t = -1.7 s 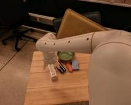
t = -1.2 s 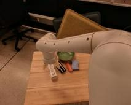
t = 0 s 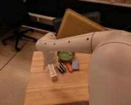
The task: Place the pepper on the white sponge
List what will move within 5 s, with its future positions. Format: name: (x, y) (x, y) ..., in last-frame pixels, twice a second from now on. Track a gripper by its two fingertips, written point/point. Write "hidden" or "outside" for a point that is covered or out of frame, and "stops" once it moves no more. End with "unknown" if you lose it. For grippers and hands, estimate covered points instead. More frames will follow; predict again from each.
robot's right gripper: (45, 69)/(58, 68) (46, 68)/(58, 67) (53, 54)/(65, 50) (54, 52)/(66, 48) (61, 55)/(73, 53) (64, 63)/(75, 61) (65, 64)/(76, 62) (66, 69)/(76, 67) (67, 70)/(77, 67) (67, 69)/(76, 66) (66, 68)/(75, 64)

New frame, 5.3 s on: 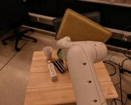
robot's right gripper: (65, 67)/(74, 64) (64, 69)/(73, 64) (66, 68)/(71, 66) (68, 67)/(69, 67) (67, 65)/(68, 65) (68, 64)/(69, 64) (74, 66)/(75, 66) (75, 67)/(76, 66) (73, 64)/(74, 64) stops

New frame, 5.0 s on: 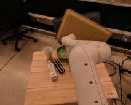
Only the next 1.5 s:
robot's right gripper: (73, 64)/(74, 64) (73, 64)/(74, 64) (73, 64)/(74, 64) (69, 65)/(77, 63)

